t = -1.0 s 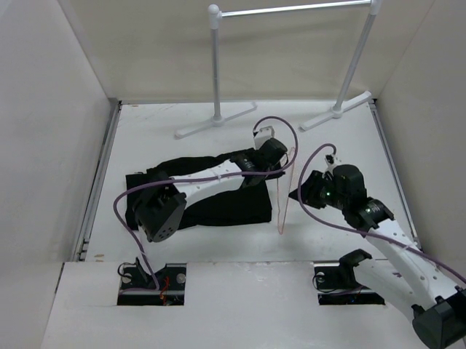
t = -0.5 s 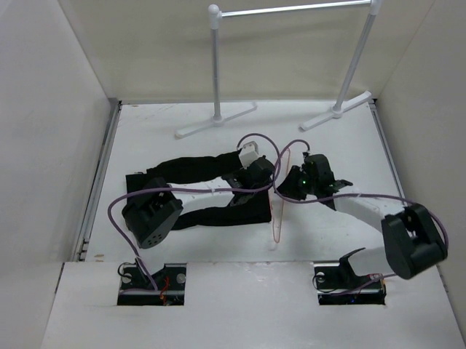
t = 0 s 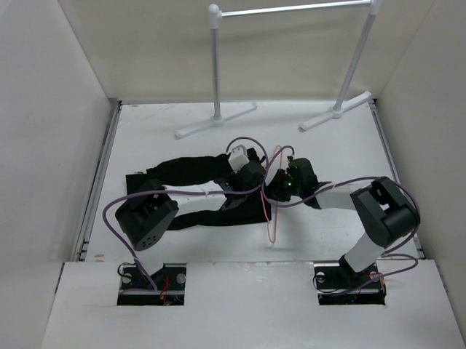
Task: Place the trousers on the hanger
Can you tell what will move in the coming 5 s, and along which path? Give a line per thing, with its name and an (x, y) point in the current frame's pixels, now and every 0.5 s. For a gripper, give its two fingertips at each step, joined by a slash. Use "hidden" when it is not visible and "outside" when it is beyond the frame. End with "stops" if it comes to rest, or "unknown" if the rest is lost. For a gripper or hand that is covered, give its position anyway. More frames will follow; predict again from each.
black trousers: (201, 190) (211, 193) (220, 196) (222, 197) (226, 183) (242, 169) (260, 167) (239, 152) (284, 107) (297, 99) (307, 92)
pink clothes hanger: (272, 193) (245, 195) (218, 197) (213, 194) (220, 172) (238, 156) (252, 150) (258, 131) (286, 68) (307, 58) (317, 54)
robot's left gripper: (260, 181)/(262, 180) (224, 179)/(225, 178) (201, 186)/(203, 185) (202, 176)/(204, 176) (209, 154)/(211, 153) (236, 124)/(238, 124) (250, 126)/(252, 126) (228, 114)/(259, 109) (187, 140)/(214, 129) (188, 183)/(212, 170) (187, 182)/(210, 168)
robot's right gripper: (260, 194)/(262, 195) (269, 180)/(269, 180) (282, 191)/(282, 191) (282, 196)/(282, 196) (282, 190)/(288, 196) (269, 149)/(275, 148) (236, 167)/(237, 167) (244, 148)/(244, 148) (266, 79)/(266, 79) (291, 65)/(291, 65) (297, 61)/(309, 76)

